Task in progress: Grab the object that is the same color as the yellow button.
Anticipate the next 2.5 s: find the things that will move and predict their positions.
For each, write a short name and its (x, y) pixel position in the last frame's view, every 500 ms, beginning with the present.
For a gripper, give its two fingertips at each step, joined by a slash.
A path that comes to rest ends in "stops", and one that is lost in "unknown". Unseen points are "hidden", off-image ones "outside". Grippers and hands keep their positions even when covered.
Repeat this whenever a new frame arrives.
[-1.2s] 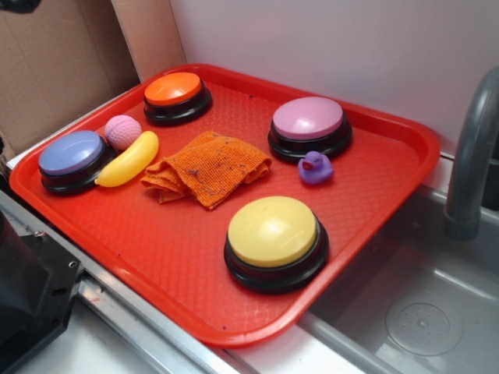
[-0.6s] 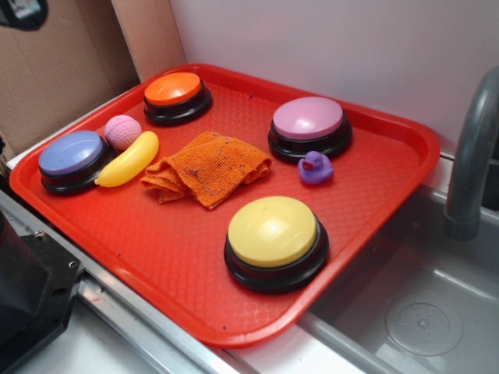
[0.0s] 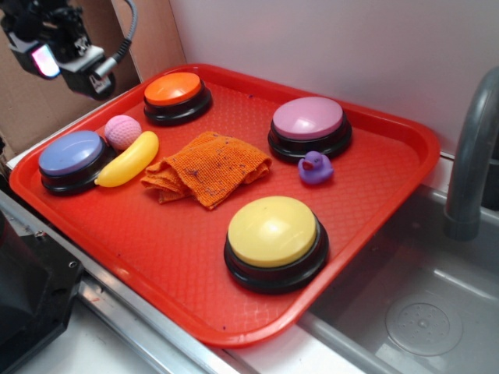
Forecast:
robot's right gripper: (60, 78)/(103, 93) (91, 114)/(134, 130) (118, 135)/(158, 155) (132, 146)/(168, 169) (140, 152)/(171, 174) (148, 158)/(170, 173)

